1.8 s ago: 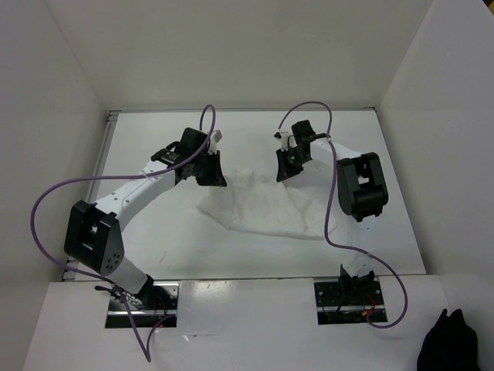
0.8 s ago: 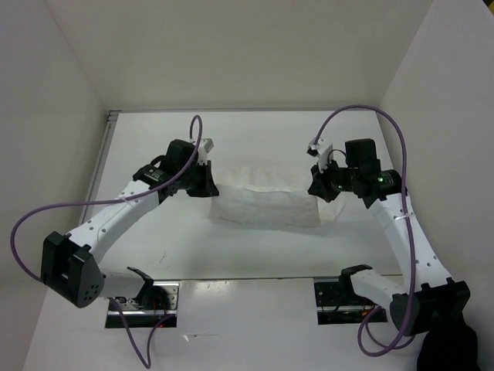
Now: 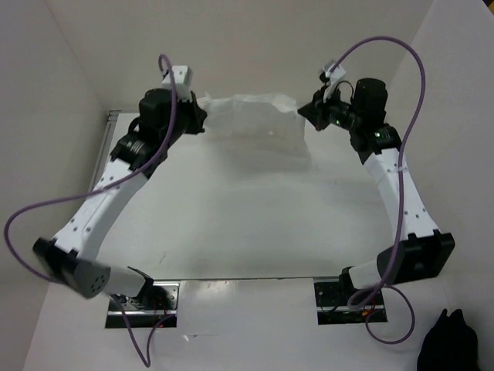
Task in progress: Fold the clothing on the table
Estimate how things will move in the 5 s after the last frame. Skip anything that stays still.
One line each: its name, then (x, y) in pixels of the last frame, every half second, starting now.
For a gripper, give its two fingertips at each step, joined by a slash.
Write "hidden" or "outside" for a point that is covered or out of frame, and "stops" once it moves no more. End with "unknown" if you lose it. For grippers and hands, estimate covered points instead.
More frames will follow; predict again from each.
white pleated skirt: (255, 128) (243, 211) (244, 217) (243, 207) (240, 191) stops
robot's left gripper: (205, 112)/(205, 112) (206, 209)/(206, 209) (204, 214)/(204, 214) (202, 206)/(202, 206) (189, 180)/(193, 177) (193, 179)/(197, 176) (207, 195)/(214, 190) (196, 193)/(209, 182) (201, 192)/(211, 184) (204, 193)/(211, 187) (207, 192)/(207, 192)
robot's right gripper: (299, 110)/(299, 110) (302, 198)/(302, 198) (298, 192)/(298, 192) (283, 162)/(283, 162) (261, 136)/(263, 136) (272, 130)/(286, 123) (269, 141)/(280, 131) (272, 155)/(280, 147) (270, 153)/(277, 145) (267, 157)/(272, 151) (269, 152)/(270, 151)

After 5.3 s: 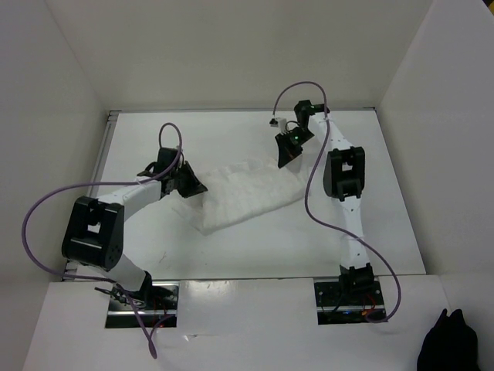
white pleated skirt: (242, 193) (249, 202) (249, 197) (248, 186) (252, 181) (256, 176) (261, 190) (263, 186) stops
robot's left gripper: (206, 189)/(206, 189) (208, 196)/(208, 196) (205, 192)/(205, 192) (202, 154)/(202, 154) (207, 177)/(207, 177) (208, 158)/(208, 158) (215, 166)/(216, 165) (221, 151)/(223, 150) (220, 160)/(224, 158) (253, 173)/(254, 173) (242, 181)/(242, 181)
robot's right gripper: (279, 167)/(279, 167) (290, 194)/(290, 194) (283, 162)/(283, 162) (277, 129)/(277, 129) (279, 159)/(279, 159) (291, 141)/(291, 141) (301, 177)/(301, 177) (305, 163)/(305, 163) (309, 166)/(324, 167) (292, 174)/(292, 174) (297, 169)/(316, 169)

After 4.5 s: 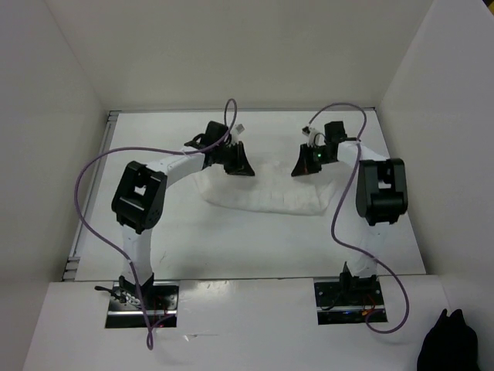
white pleated skirt: (264, 186) (264, 186) (264, 186) (264, 186) (264, 186) (264, 187) (268, 187) (278, 183) (282, 179) (269, 181) (263, 183)
robot's left gripper: (253, 173)/(254, 173) (242, 181)/(242, 181) (239, 181)/(240, 181) (237, 187)/(238, 187) (237, 188)/(237, 188) (235, 189)/(236, 189) (219, 167)/(221, 166) (223, 194)/(224, 194) (238, 201)/(239, 201) (245, 198)/(246, 198) (242, 198)/(243, 198)
robot's right gripper: (292, 174)/(292, 174) (297, 169)/(316, 169) (321, 176)/(342, 180) (321, 185)/(341, 191) (312, 183)/(325, 193) (304, 187)/(315, 197) (316, 196)/(316, 196) (331, 174)/(331, 174) (313, 162)/(313, 162) (277, 159)/(277, 159) (257, 172)/(257, 172)

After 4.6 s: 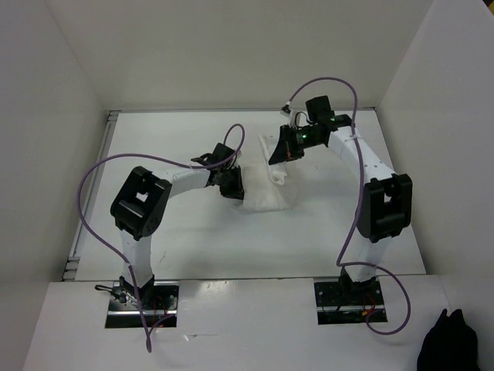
white pleated skirt: (266, 182) (263, 183) (259, 184) (255, 185) (252, 187) (248, 188) (245, 190) stops
robot's left gripper: (245, 198)/(246, 198) (237, 198)/(238, 198) (220, 202)/(222, 201) (224, 203)/(226, 202) (223, 204)/(224, 204) (229, 166)/(229, 166) (250, 210)/(250, 210) (249, 191)/(249, 191) (234, 199)/(234, 199) (226, 186)/(229, 185) (159, 145)/(187, 141)
robot's right gripper: (270, 163)/(270, 163) (256, 173)/(256, 173) (240, 186)/(240, 186) (233, 186)/(233, 186) (220, 189)/(235, 187) (266, 154)/(266, 154) (265, 211)/(265, 211) (271, 190)/(271, 190) (254, 180)/(254, 180) (254, 173)/(255, 174) (285, 145)/(307, 138)

